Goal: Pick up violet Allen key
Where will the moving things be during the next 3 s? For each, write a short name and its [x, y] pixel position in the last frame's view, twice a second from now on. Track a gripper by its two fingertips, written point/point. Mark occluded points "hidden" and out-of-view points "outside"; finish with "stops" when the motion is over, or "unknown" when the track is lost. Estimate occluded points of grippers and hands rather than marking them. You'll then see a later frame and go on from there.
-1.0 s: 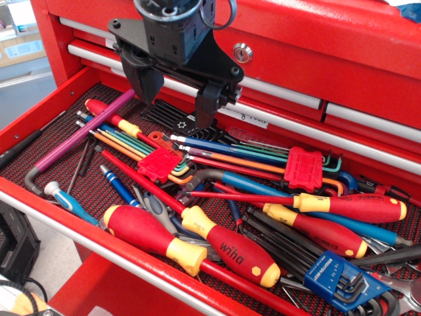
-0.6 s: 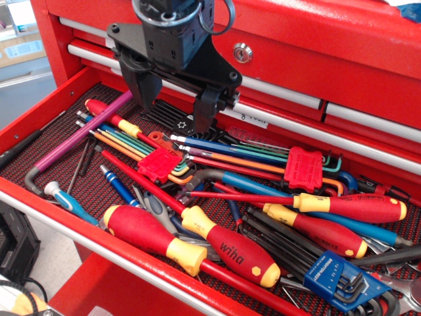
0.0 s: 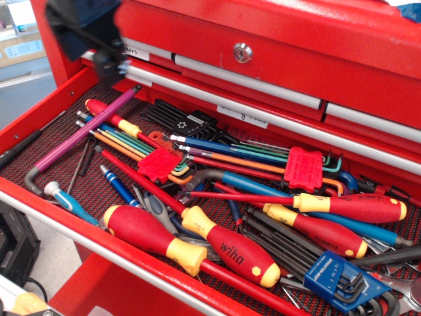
violet Allen key: [81, 135] [81, 135] [81, 135] [81, 135] [81, 135] [78, 134] [64, 128]
black robot gripper: [72, 60]/[108, 89] [53, 97]/[87, 118] [37, 119]/[70, 137] [40, 135]/[70, 150] [45, 149]/[72, 163] [48, 151]/[66, 162] [40, 140]/[51, 151]

